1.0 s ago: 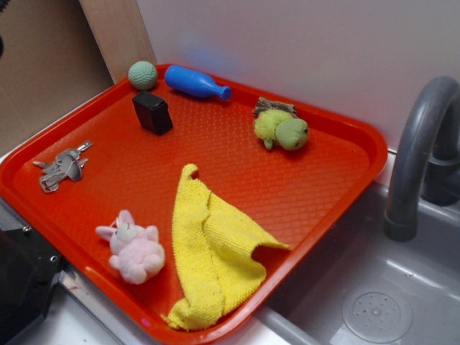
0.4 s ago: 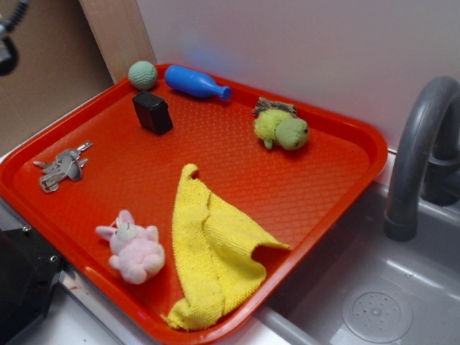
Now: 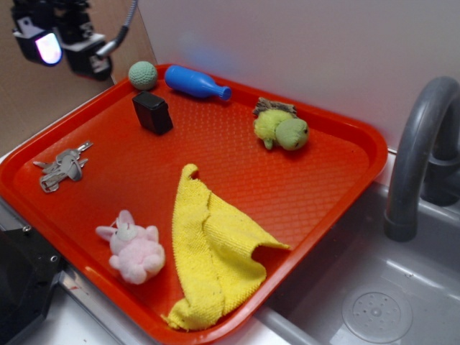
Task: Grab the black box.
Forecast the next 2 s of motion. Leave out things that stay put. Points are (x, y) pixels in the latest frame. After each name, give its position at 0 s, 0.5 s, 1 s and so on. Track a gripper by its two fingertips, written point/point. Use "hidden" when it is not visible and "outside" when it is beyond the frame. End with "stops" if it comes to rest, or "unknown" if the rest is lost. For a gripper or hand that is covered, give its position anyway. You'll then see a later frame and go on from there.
black box: (152, 113) (152, 113) (152, 113) (153, 113) (151, 91)
robot's right gripper: (65, 43)/(112, 53) (120, 50)/(173, 40) (125, 91)/(162, 61) (141, 123)/(174, 99) (147, 112)/(173, 101)

